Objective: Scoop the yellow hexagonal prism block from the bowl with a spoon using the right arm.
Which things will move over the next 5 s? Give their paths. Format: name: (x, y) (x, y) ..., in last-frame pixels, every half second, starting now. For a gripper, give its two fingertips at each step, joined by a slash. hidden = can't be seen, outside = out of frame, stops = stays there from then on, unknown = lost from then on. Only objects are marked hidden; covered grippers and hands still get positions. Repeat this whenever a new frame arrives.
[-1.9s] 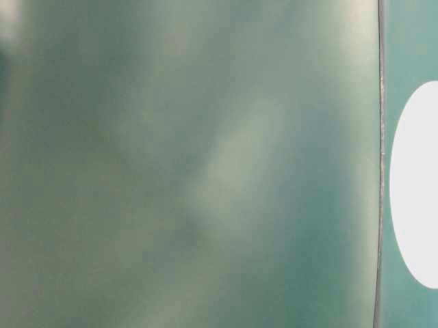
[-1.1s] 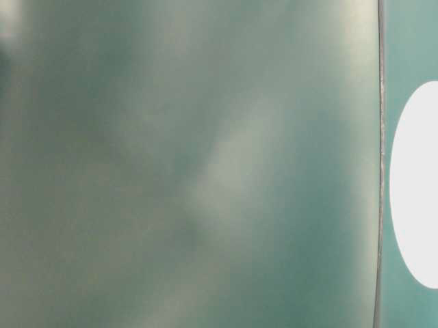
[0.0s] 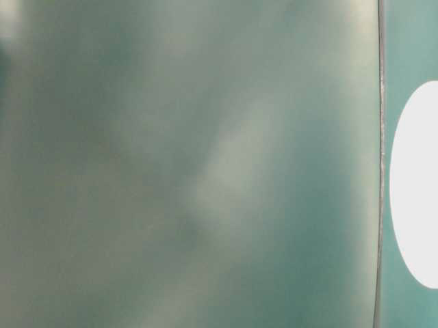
red plastic spoon: hidden hidden hidden hidden hidden hidden hidden hidden hidden (365, 65) (374, 98)
robot's right gripper: outside outside outside outside outside outside outside outside outside outside/(322, 13) (336, 77)/(341, 79)

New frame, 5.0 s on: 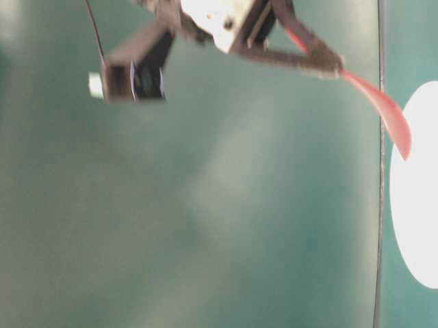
red plastic spoon: (372, 96) (392, 116) (403, 98) (412, 107) (418, 120) (415, 139) (412, 152) (409, 164) (409, 154) (412, 134) (414, 115)
robot's right gripper: (333, 69)/(338, 72) (360, 94)/(361, 93) (392, 83)/(389, 84) (408, 88)/(403, 88) (414, 111)/(408, 110) (406, 142)/(399, 138) (404, 155)/(397, 150) (394, 168)/(386, 162) (356, 148)/(352, 146) (368, 105)/(364, 107) (399, 104)/(391, 106)

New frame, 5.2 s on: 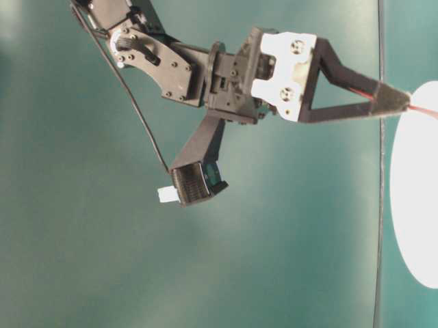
red plastic spoon: (415, 109) (412, 143) (406, 171) (408, 172) (392, 165) (361, 170) (307, 166) (258, 158) (224, 149) (214, 147) (214, 146)
yellow hexagonal block: hidden hidden hidden hidden hidden (358, 222) (304, 217) (253, 207) (221, 191) (211, 187) (212, 187)
robot's right gripper: (402, 112)/(393, 112) (397, 147)/(388, 143) (382, 172)/(373, 166) (396, 172)/(385, 166) (391, 156)/(380, 152) (349, 143)/(340, 140) (296, 129)/(291, 130) (232, 113)/(232, 118) (206, 103)/(209, 110) (198, 101)/(202, 108) (199, 99)/(203, 108)

